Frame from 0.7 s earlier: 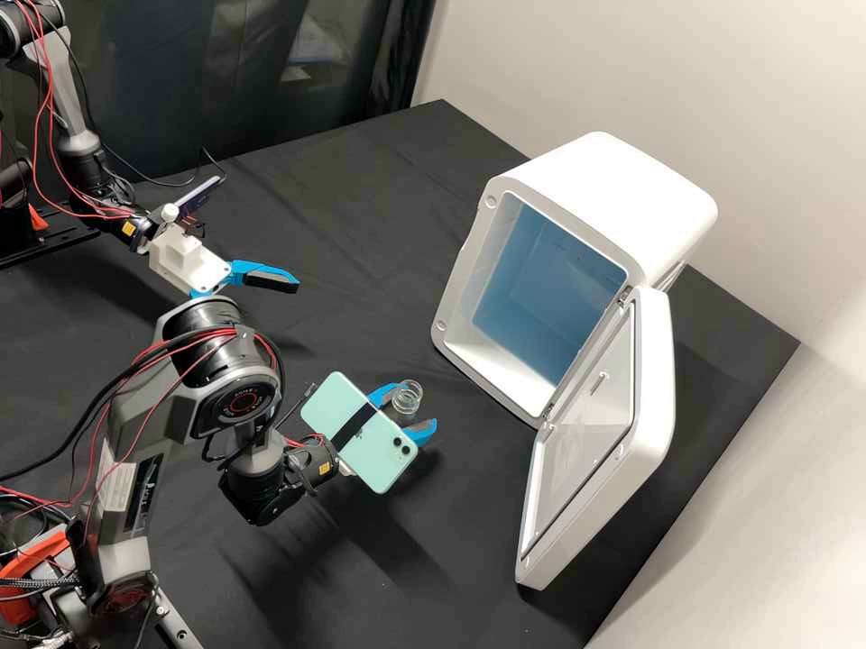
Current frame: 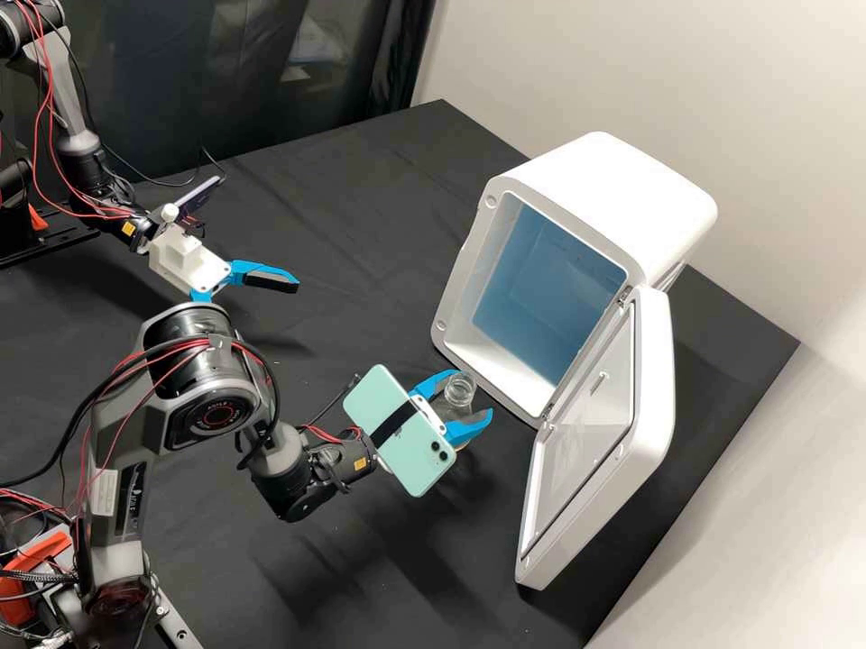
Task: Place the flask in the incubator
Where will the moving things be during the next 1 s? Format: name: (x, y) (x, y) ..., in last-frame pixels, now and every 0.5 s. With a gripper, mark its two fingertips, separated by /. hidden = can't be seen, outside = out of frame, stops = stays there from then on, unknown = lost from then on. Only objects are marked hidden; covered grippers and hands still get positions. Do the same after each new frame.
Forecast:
clear glass flask: (455, 403) (475, 382) (511, 354)
right gripper: (457, 372)/(491, 412) (477, 350)/(512, 391) (515, 325)/(547, 364)

